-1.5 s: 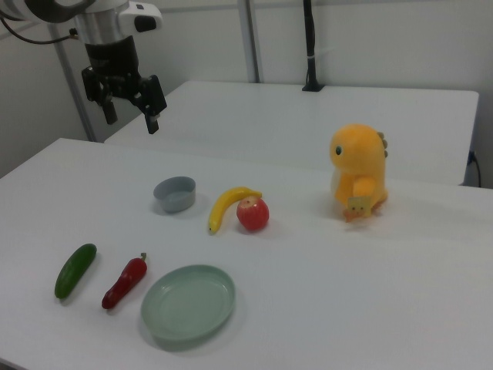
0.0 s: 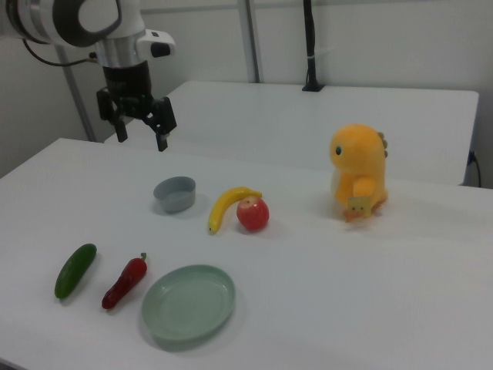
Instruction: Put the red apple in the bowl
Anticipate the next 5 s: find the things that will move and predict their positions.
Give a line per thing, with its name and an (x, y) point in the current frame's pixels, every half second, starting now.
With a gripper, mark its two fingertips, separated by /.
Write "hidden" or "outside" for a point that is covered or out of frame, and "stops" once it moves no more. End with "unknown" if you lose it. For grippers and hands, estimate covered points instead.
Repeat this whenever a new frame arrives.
red apple: (253, 214) (253, 214) (253, 214) (253, 214) (253, 214) (253, 213) (255, 212) (257, 211) (247, 205) (213, 189) (179, 173)
gripper: (163, 149)/(127, 141) (193, 144)/(159, 138) (216, 158)/(184, 154) (240, 174)/(209, 169) (255, 193)/(224, 191) (264, 205)/(233, 203) (273, 209)/(243, 210) (271, 210)/(247, 211) (267, 198)/(242, 199) (232, 163)/(207, 163) (182, 157)/(157, 156)

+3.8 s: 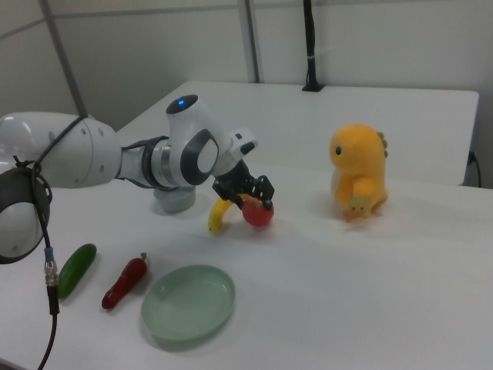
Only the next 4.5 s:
red apple: (258, 210) (224, 194) (190, 178) (162, 165) (166, 175) (170, 184) (173, 192) stops
gripper: (270, 207)/(246, 208) (246, 174)/(222, 175) (195, 156)/(170, 155) (174, 163)/(150, 163) (181, 171)/(158, 172) (183, 177)/(161, 177) (185, 178)/(158, 178) (184, 152)/(157, 152) (162, 125)/(134, 117) (151, 137)/(121, 124)

